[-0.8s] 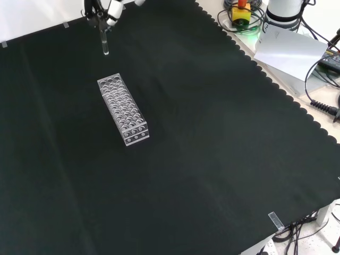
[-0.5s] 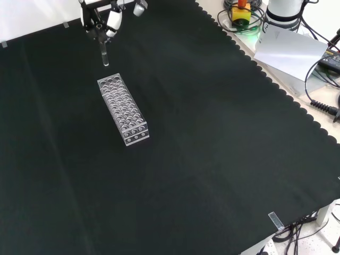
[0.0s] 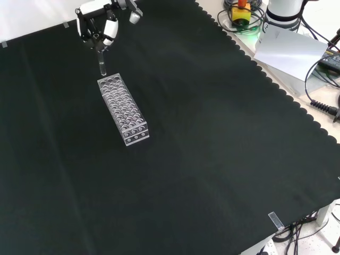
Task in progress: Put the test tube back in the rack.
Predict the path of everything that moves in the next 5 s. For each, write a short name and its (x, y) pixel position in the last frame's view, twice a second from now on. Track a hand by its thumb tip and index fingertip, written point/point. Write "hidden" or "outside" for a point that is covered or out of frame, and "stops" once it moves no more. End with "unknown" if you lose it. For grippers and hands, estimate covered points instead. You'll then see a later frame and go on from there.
clear test tube: (100, 55) (100, 65) (99, 69) (100, 69) (100, 69) (101, 70) (102, 68) (101, 68) (101, 70) (102, 73) (103, 77)
black and white robot hand: (103, 50)/(96, 47) (103, 61)/(96, 57) (101, 64)/(94, 61) (102, 66)/(95, 62) (103, 67)/(96, 64) (104, 69)/(97, 65) (105, 67)/(97, 63) (104, 67)/(96, 64) (104, 69)/(96, 65) (105, 71)/(97, 68) (106, 75)/(99, 72)

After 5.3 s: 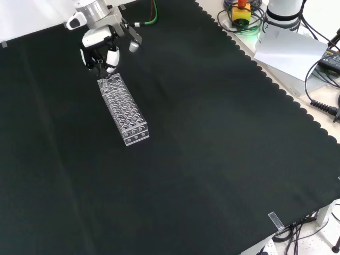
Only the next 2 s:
clear test tube: (103, 79) (104, 83) (109, 89) stops
black and white robot hand: (106, 77)/(99, 74) (107, 81)/(99, 78) (112, 88)/(104, 84) (111, 87)/(90, 84) (110, 79)/(78, 75)

